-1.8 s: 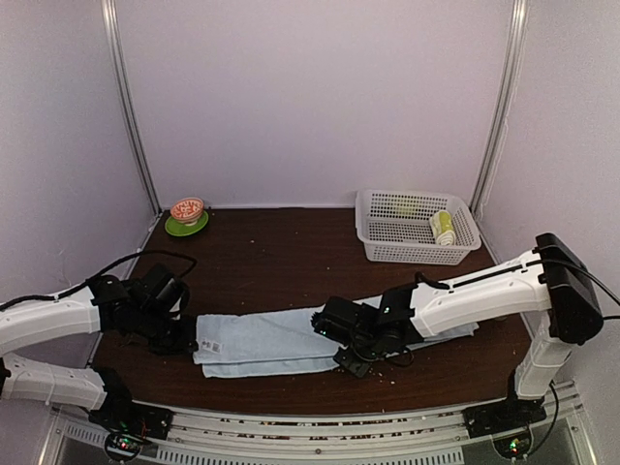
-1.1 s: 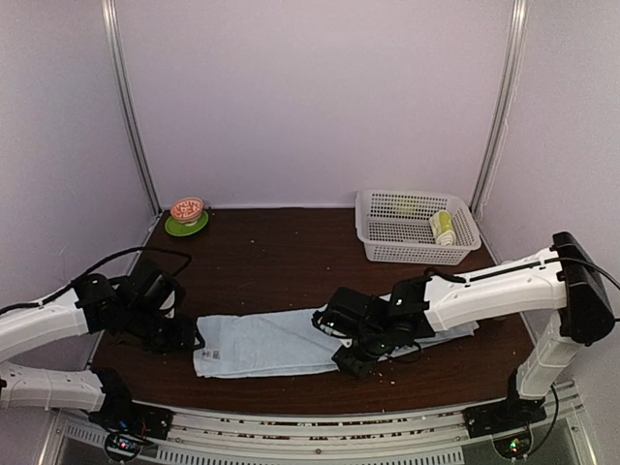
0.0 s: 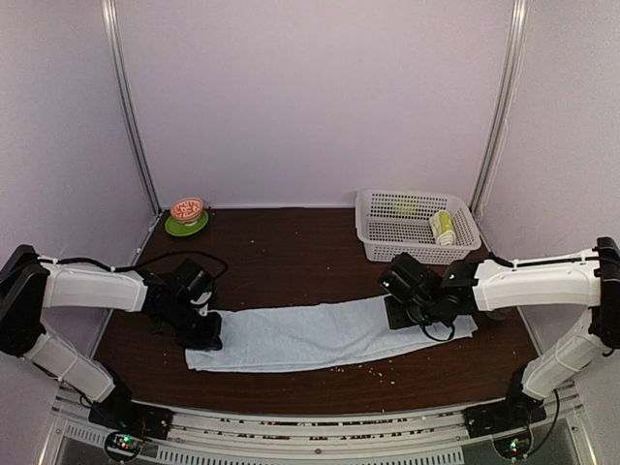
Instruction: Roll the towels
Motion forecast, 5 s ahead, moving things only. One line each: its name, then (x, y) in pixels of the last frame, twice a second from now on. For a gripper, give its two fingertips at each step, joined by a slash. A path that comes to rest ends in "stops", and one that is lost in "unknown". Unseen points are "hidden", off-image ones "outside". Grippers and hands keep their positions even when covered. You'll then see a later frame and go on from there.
light blue towel: (325, 334) (300, 331) (290, 331) (290, 331) (296, 331) (299, 331) (300, 332) (301, 333) (325, 327) (323, 329) (310, 329)
robot's left gripper: (218, 348)/(218, 348) (178, 339)/(178, 339) (187, 317)/(203, 314) (192, 336)/(207, 334) (193, 337)/(207, 335) (198, 332)/(214, 330) (198, 331)/(214, 329) (196, 328)/(212, 325) (194, 317)/(210, 314) (195, 318)/(210, 314) (187, 317)/(202, 314)
robot's right gripper: (390, 311)/(410, 307) (409, 314)/(429, 313) (394, 320)/(410, 318) (405, 322)/(420, 321) (410, 325)/(425, 327) (433, 323)/(452, 328) (437, 341)/(454, 347) (441, 341)/(442, 341) (463, 285)/(463, 285) (456, 288)/(457, 288) (411, 273)/(412, 273)

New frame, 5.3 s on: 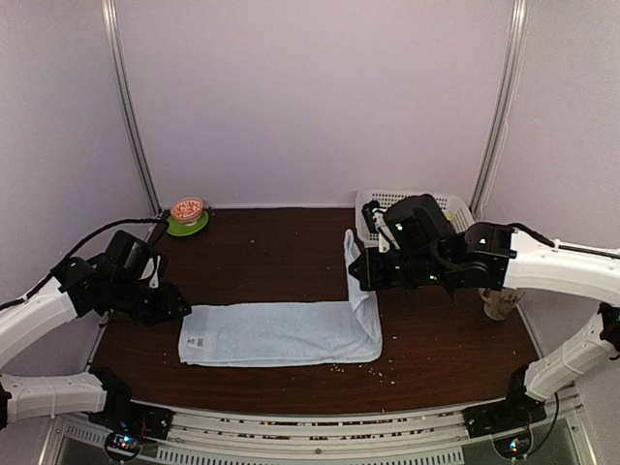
light blue towel: (295, 327) (271, 329) (265, 332) (260, 333) (257, 336) (257, 338) (257, 338) (257, 338) (257, 338) (261, 339) (297, 347)
robot's left gripper: (175, 314)/(190, 310) (157, 313)/(172, 308) (146, 318)/(160, 312) (140, 322)/(155, 317) (138, 324)/(153, 319) (157, 325)/(172, 320) (180, 324)/(196, 321) (191, 327)/(206, 324) (186, 314)/(200, 310) (177, 313)/(192, 309) (178, 315)/(193, 310)
robot's right gripper: (351, 269)/(352, 269) (260, 274)/(260, 274) (231, 292)/(232, 292) (209, 292)/(209, 292) (187, 316)/(207, 316) (274, 296)/(292, 294) (314, 317)/(333, 314) (333, 340)/(348, 336) (357, 336)/(374, 329) (306, 338)/(326, 327) (356, 354)/(376, 343)

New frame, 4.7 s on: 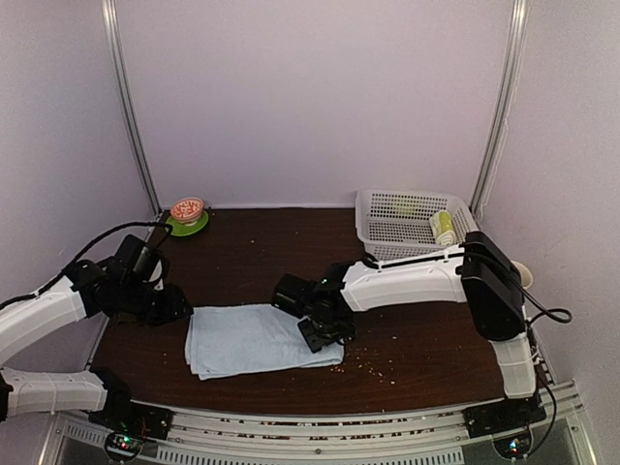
light blue towel: (263, 340) (317, 351) (325, 354) stops
robot's left gripper: (176, 315)/(192, 311) (192, 320)/(207, 317) (234, 309)/(248, 310) (247, 328)/(259, 329) (251, 332)/(260, 333) (255, 330)/(262, 331) (249, 320)/(262, 321) (252, 329)/(264, 331) (258, 331)/(262, 332) (256, 321)/(256, 321) (247, 317)/(261, 319)
robot's right gripper: (319, 341)/(339, 331) (379, 362)/(399, 351) (375, 331)/(400, 324) (382, 325)/(407, 320) stops

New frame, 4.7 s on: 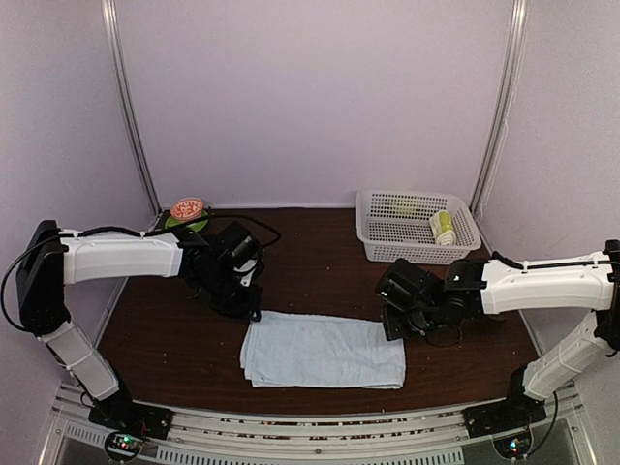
light blue towel: (323, 351) (323, 351) (323, 351) (323, 351) (322, 348) (322, 347) (322, 346) (320, 344) (320, 342) (320, 341) (341, 340)
robot's left gripper: (252, 318)/(259, 319) (248, 323)/(261, 325) (252, 328)/(263, 330) (257, 328)/(262, 329) (263, 315)/(263, 315) (266, 304)/(266, 304) (255, 312)/(256, 312) (247, 296)/(263, 299) (271, 325)/(281, 328) (272, 328)/(279, 329) (283, 349)/(290, 351)
robot's right gripper: (385, 324)/(409, 319) (385, 324)/(409, 320) (385, 324)/(409, 320) (386, 324)/(409, 319) (386, 325)/(409, 320) (387, 334)/(410, 330) (378, 332)/(399, 328) (366, 329)/(381, 325) (370, 320)/(390, 316) (359, 360)/(375, 357) (386, 343)/(402, 341)

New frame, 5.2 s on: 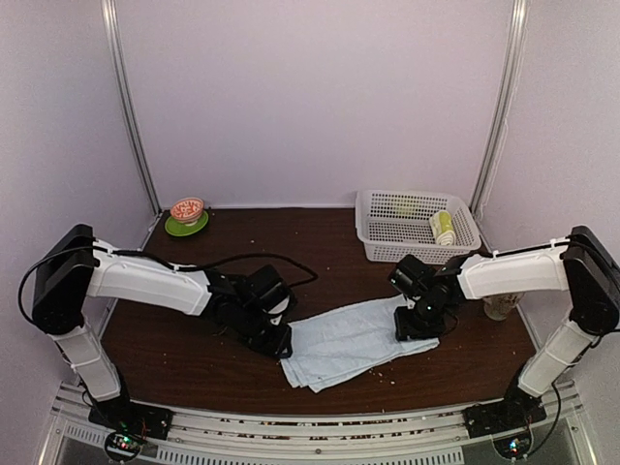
light blue towel: (356, 340) (358, 339) (358, 339) (357, 339) (357, 338) (354, 341) (351, 344) (345, 345) stops
robot's left gripper: (279, 350)/(290, 354) (286, 322)/(299, 326) (291, 327)/(304, 332) (285, 334)/(297, 339) (280, 340)/(292, 345) (285, 340)/(297, 345) (300, 335)/(311, 338) (303, 333)/(315, 337) (353, 302)/(365, 302) (376, 308)/(386, 307) (379, 311)/(386, 308)
robot's right gripper: (398, 336)/(418, 334) (424, 326)/(445, 329) (425, 331)/(434, 334) (429, 310)/(430, 310) (415, 310)/(416, 310) (409, 327)/(410, 327) (404, 343)/(404, 343) (389, 350)/(392, 348) (379, 356)/(394, 349) stops

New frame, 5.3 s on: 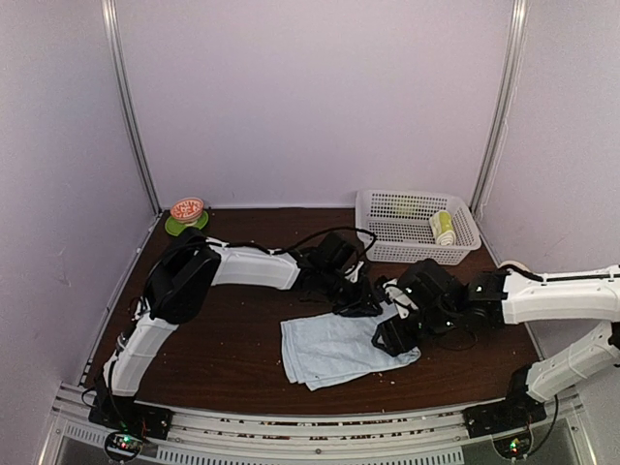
light blue towel: (346, 345) (344, 345) (342, 345) (340, 345) (345, 344) (345, 344) (343, 345) (346, 342) (337, 347) (332, 351) (328, 351)
robot's left gripper: (378, 314)/(381, 313) (375, 318)/(376, 317) (365, 316)/(367, 315) (386, 302)/(388, 301) (378, 319)/(380, 318) (375, 321)/(377, 320) (372, 323)/(373, 323) (347, 317)/(349, 317) (321, 332)/(323, 332) (317, 337)/(317, 337) (317, 337)/(317, 337)
robot's right gripper: (373, 343)/(394, 331) (397, 329)/(400, 328) (393, 358)/(394, 358) (391, 355)/(394, 354) (394, 330)/(413, 327) (395, 336)/(412, 340) (393, 343)/(395, 343) (394, 328)/(396, 327) (382, 332)/(384, 331) (371, 334)/(377, 331) (360, 336)/(370, 331)

